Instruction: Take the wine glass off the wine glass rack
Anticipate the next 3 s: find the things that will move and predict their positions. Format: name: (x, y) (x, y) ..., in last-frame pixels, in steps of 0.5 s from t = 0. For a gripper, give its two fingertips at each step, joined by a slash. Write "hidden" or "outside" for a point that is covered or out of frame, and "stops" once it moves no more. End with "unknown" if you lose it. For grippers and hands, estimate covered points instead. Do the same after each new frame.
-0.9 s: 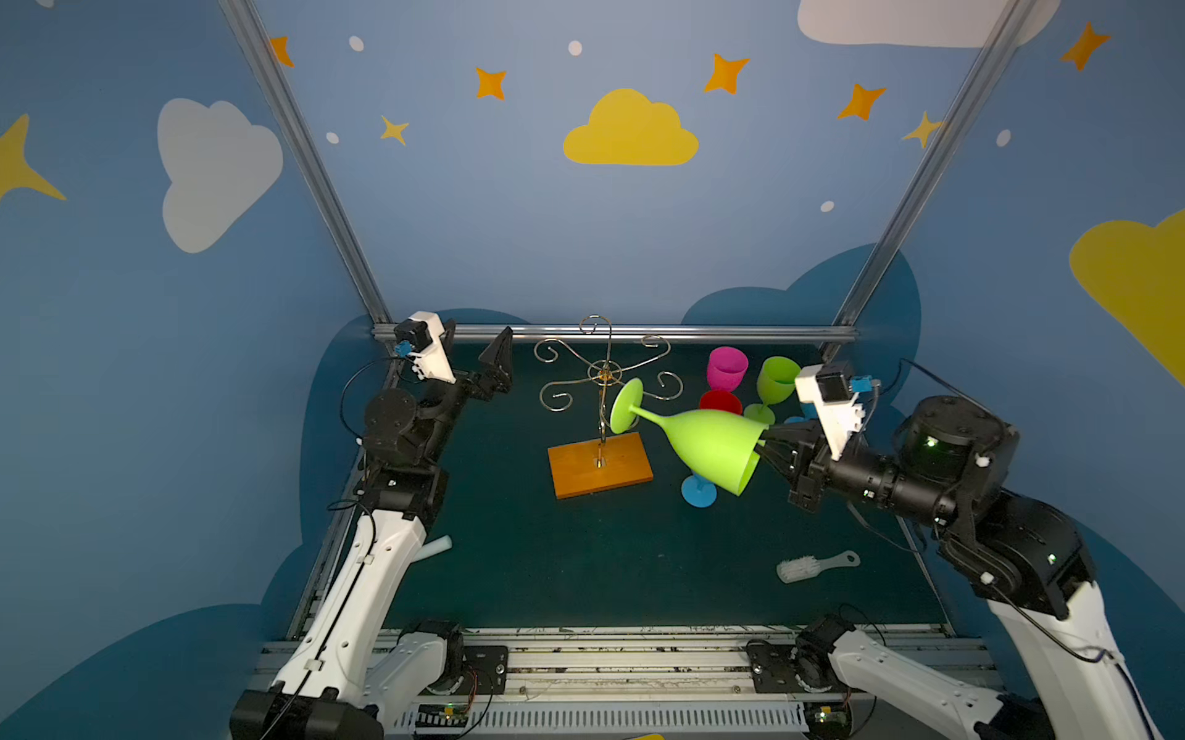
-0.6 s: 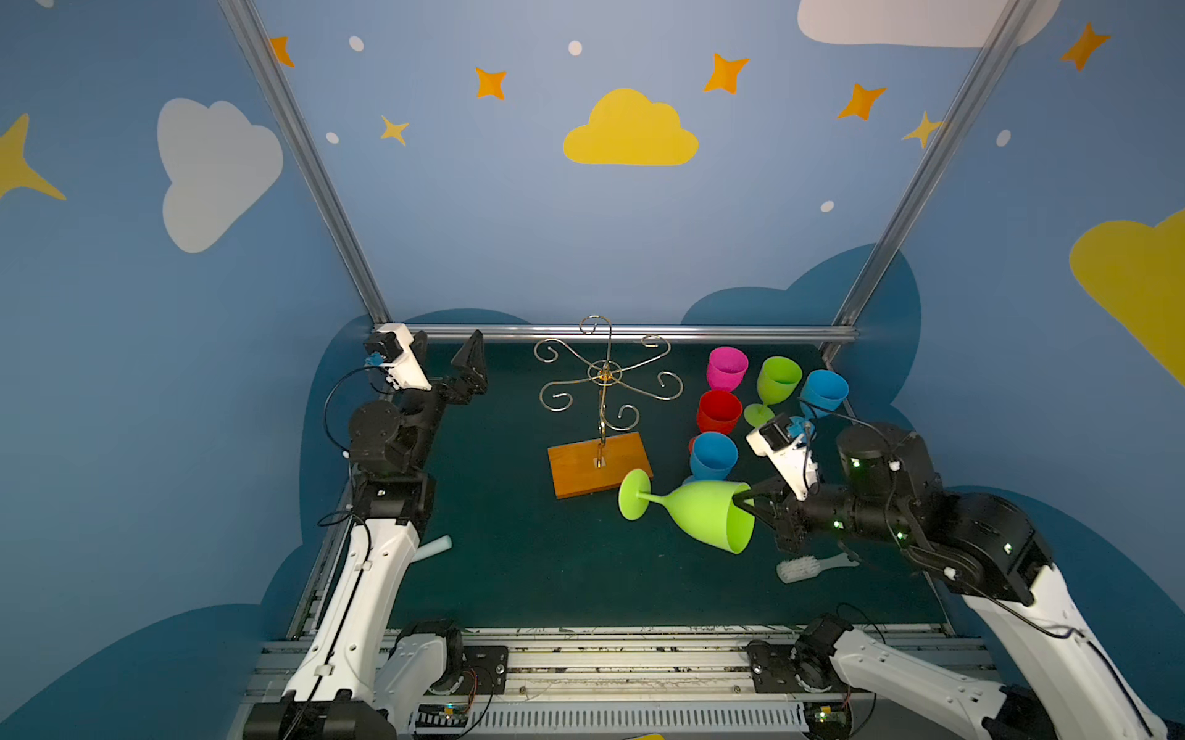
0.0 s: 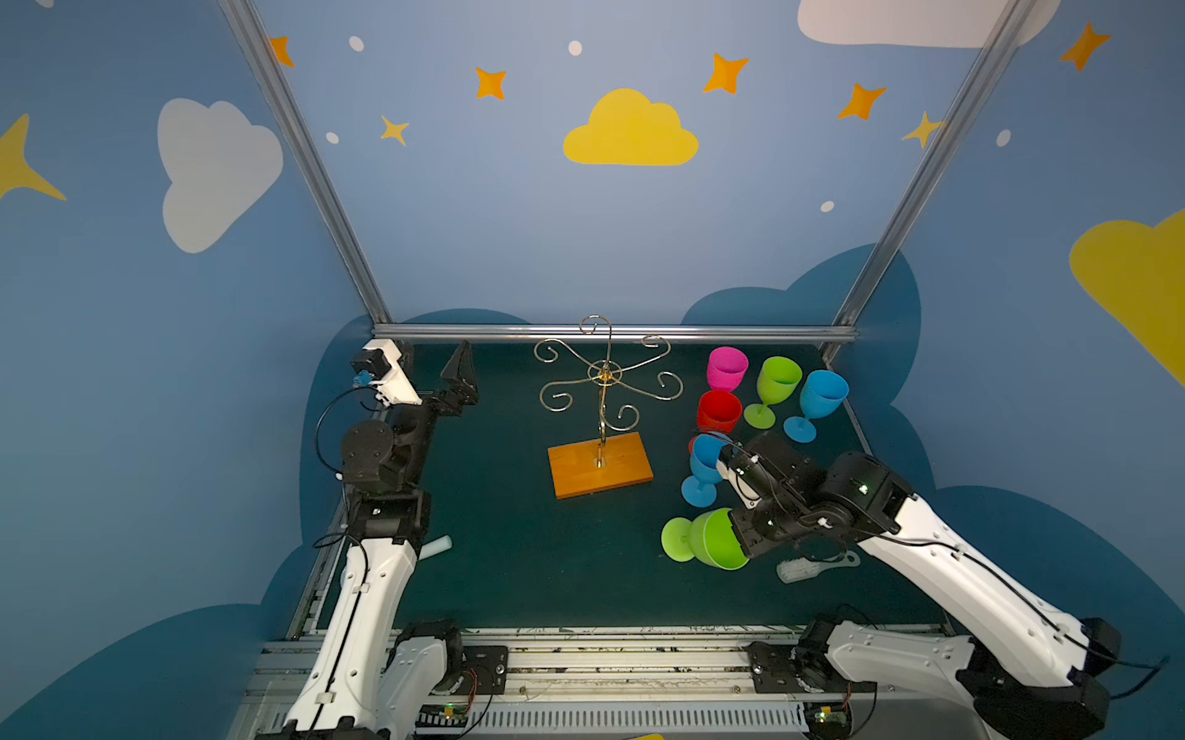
left gripper: (467, 342)/(463, 346) (463, 342)/(460, 346) (463, 344)/(459, 348) (463, 352)/(460, 356) (468, 378)/(466, 382) (477, 418)/(476, 423) (487, 459)/(486, 464)
right gripper: (729, 516)/(733, 529) (710, 511)/(716, 524) (700, 504)/(706, 517) (719, 480)/(725, 488) (746, 458)/(752, 464) (753, 459)/(755, 467) (760, 460)/(759, 470)

